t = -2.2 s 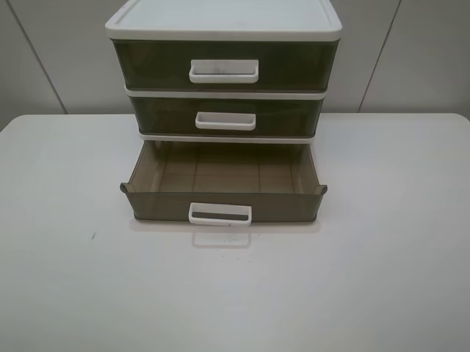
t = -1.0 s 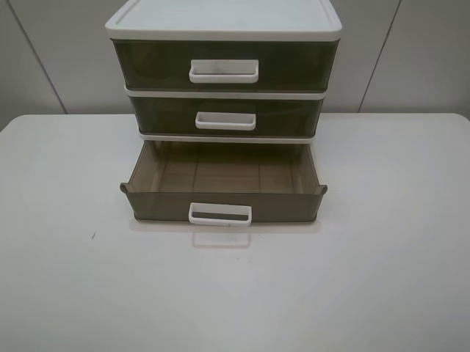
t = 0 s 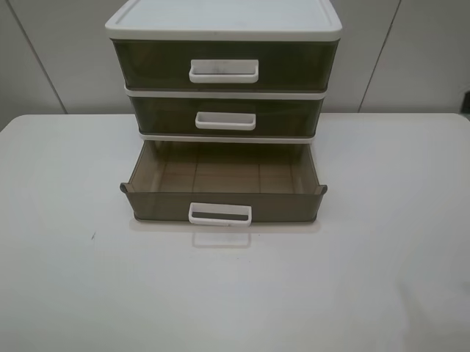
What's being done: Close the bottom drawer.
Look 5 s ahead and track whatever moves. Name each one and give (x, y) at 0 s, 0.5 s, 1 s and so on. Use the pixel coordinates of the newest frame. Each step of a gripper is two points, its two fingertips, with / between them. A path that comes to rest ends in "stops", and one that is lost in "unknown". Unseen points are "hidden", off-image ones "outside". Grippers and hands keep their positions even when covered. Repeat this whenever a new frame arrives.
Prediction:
translucent olive drawer with white handle: (224, 181) (224, 181) (224, 181) (224, 181) (224, 181) (224, 181) (228, 178) (229, 168) (227, 158) (227, 153) (227, 149)
black robot gripper: (462, 110)/(469, 92) (330, 155)/(361, 118) (263, 220)/(270, 194) (236, 239)/(243, 202) (219, 243)/(221, 205) (207, 243)/(211, 207) (211, 227)/(223, 199) (206, 202)/(225, 182) (202, 185)/(225, 169) (202, 176)/(227, 162) (201, 170)/(229, 157)

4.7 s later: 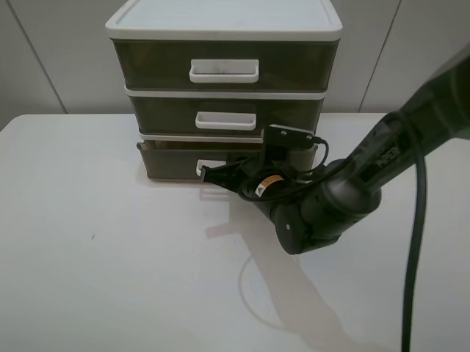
black robot gripper: (203, 174)/(228, 159) (200, 171)/(228, 157) (199, 176)/(225, 160) (213, 187)/(228, 169) (283, 184)/(277, 168) (400, 148)/(414, 132) outside outside outside outside outside

